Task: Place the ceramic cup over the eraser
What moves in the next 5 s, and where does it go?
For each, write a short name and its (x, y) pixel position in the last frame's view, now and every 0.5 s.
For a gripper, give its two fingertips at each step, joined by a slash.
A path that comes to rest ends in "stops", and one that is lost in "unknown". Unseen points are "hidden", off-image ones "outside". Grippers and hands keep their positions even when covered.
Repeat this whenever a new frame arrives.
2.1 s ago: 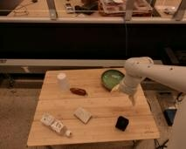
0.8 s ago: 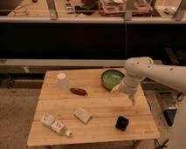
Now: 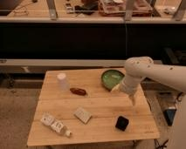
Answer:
robot's right gripper: (130, 104)/(110, 95) (121, 82)/(102, 76) (106, 72)/(87, 68) (106, 72)/(88, 67) (95, 68)/(78, 65) (88, 73)/(71, 73) (83, 73)/(67, 75) (78, 71)/(63, 74) (78, 71)/(62, 74) (73, 70)/(59, 75) (73, 71)/(60, 77)

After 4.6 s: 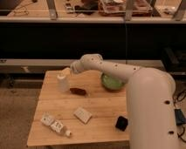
white cup: (63, 82) (63, 82) (63, 82) (63, 82) (63, 82) (63, 82) (63, 77) (68, 71) (79, 71) (82, 72) (93, 69)
robot's right gripper: (73, 70)/(59, 75) (72, 71)/(59, 77) (67, 73)/(55, 81) (67, 73)/(56, 81) (65, 75)/(55, 83) (60, 78)/(57, 80) (58, 73)/(57, 73) (62, 68)/(61, 68) (74, 67)/(73, 68) (77, 67)/(76, 68) (85, 66)/(84, 66)

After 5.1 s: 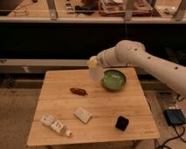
white cup: (96, 69) (109, 78) (121, 88) (129, 101) (137, 101) (132, 106) (128, 110) (130, 112) (131, 114) (129, 115) (128, 115)
robot's right gripper: (90, 64)/(89, 65) (105, 64)/(104, 64) (119, 80)/(117, 80) (126, 91)/(125, 90) (135, 92)/(134, 91) (134, 96)/(132, 95) (126, 99)/(125, 99) (129, 103)/(128, 103) (130, 105)/(129, 105) (128, 105)/(127, 105) (127, 105)/(126, 105)

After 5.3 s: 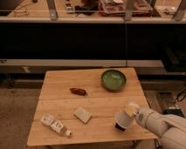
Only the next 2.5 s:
white cup: (126, 116) (124, 118) (123, 119) (121, 120) (121, 121) (124, 123)
robot's right gripper: (126, 106)/(125, 106) (124, 108)/(123, 108) (123, 109)/(121, 109) (127, 110)/(114, 110) (129, 110)/(111, 110) (131, 110)/(113, 110)

